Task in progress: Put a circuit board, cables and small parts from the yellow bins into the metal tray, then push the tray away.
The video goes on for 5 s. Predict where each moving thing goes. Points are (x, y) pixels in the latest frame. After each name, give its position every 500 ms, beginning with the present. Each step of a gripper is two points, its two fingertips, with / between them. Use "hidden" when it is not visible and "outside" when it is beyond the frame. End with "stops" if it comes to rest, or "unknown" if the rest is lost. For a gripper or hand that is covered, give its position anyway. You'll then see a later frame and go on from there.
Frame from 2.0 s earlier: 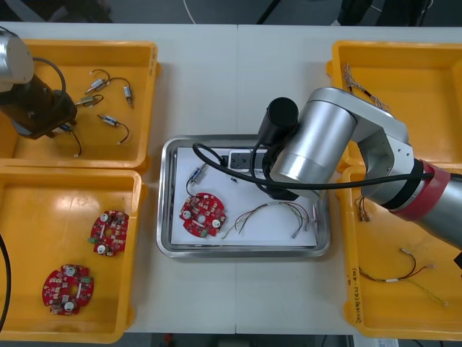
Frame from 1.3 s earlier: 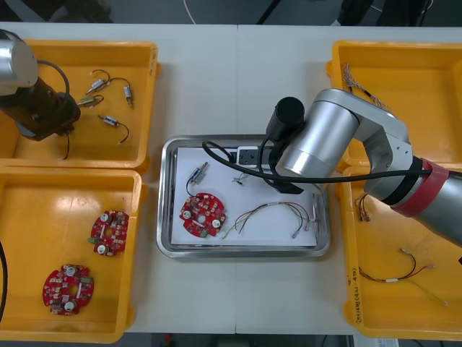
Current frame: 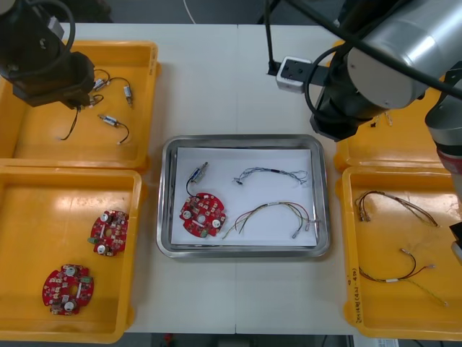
small blue cylindrical part with wire: (77, 109) (146, 119) (188, 147) (206, 162) (208, 169) (210, 175) stops
left gripper: (74, 108)/(84, 105) (141, 119)/(152, 116) (185, 146)/(196, 145) (203, 161)/(215, 160) (204, 167)/(216, 167) (205, 173)/(218, 173) (169, 145)/(198, 144) (100, 137)/(132, 133) (31, 146)/(65, 141) (5, 173)/(20, 168) (0, 181)/(6, 178)
right gripper: (315, 128)/(323, 101) (375, 112)/(388, 86) (432, 130)/(441, 105) (453, 153)/(461, 128) (450, 179)/(459, 155) (448, 205)/(458, 181) (445, 218)/(457, 196) (438, 214)/(451, 192) (412, 202)/(424, 179) (350, 194)/(358, 170) (297, 221)/(305, 196)

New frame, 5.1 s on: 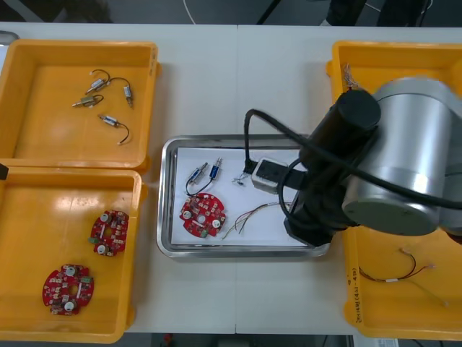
small blue cylindrical part with wire: (211, 175) (211, 175) (211, 175) (211, 175) (211, 175) (211, 175) (214, 172) (215, 161) (214, 144) (215, 122) (215, 103)
metal tray lined with white paper: (243, 196) (243, 196) (243, 196) (243, 196) (243, 196) (243, 196) (245, 192) (245, 182) (244, 163) (245, 139) (244, 118)
round red circuit board: (203, 215) (203, 215) (203, 215) (203, 215) (203, 215) (203, 215) (204, 212) (204, 200) (204, 182) (206, 157) (204, 136)
small silver cylindrical part with wire: (196, 177) (196, 177) (196, 177) (196, 177) (196, 177) (196, 177) (197, 173) (200, 162) (200, 145) (202, 123) (201, 105)
grey and white cable bundle: (271, 174) (271, 174) (271, 174) (271, 174) (271, 174) (271, 174) (273, 173) (274, 165) (272, 146) (272, 124) (271, 106)
multicoloured cable bundle: (271, 216) (271, 216) (271, 216) (271, 216) (271, 216) (271, 216) (273, 215) (272, 205) (271, 186) (271, 161) (269, 140)
right gripper: (287, 228)/(295, 203) (247, 257)/(254, 232) (246, 262)/(251, 237) (245, 267)/(248, 243) (246, 266)/(248, 242) (246, 268)/(248, 244) (246, 260)/(248, 250) (243, 246)/(244, 238) (241, 222)/(242, 215) (241, 193)/(242, 185) (238, 170)/(238, 163)

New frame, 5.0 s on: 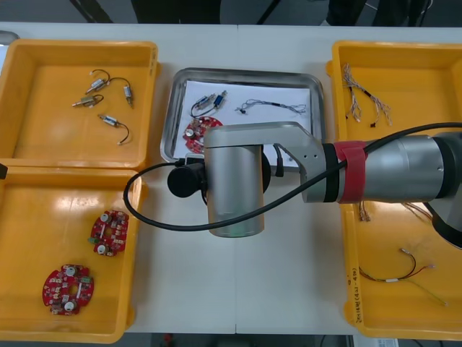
small blue cylindrical part with wire: (215, 103) (215, 90) (202, 82) (211, 71) (212, 64) (213, 60) hidden hidden hidden (213, 60) (213, 60)
metal tray lined with white paper: (244, 118) (243, 105) (235, 93) (243, 82) (243, 76) stops
round red circuit board: (204, 136) (203, 120) (196, 114) (204, 101) (206, 95) (206, 92) hidden (206, 92) stops
small silver cylindrical part with wire: (201, 105) (201, 91) (190, 85) (199, 72) (200, 66) (201, 61) hidden hidden hidden (201, 61) (201, 61)
grey and white cable bundle: (271, 106) (270, 93) (256, 80) (265, 70) (266, 64) (266, 61) hidden hidden hidden (266, 61) (266, 61)
multicoloured cable bundle: (269, 140) (266, 127) (260, 113) (265, 102) (266, 97) stops
right gripper: (238, 170)/(238, 163) (236, 155)/(236, 148) (238, 142)/(238, 134) (243, 129)/(243, 121) (243, 126)/(243, 116) (240, 129)/(243, 107) (237, 137)/(242, 112) (246, 154)/(253, 129) (267, 149)/(272, 125) (310, 153)/(316, 130) (379, 165)/(392, 143)

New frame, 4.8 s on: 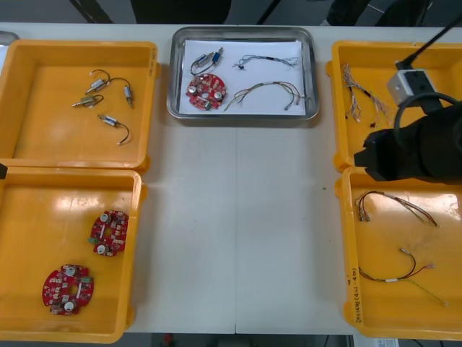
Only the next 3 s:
right gripper: (356, 163)/(367, 141) (414, 168)/(431, 146) outside outside outside outside outside

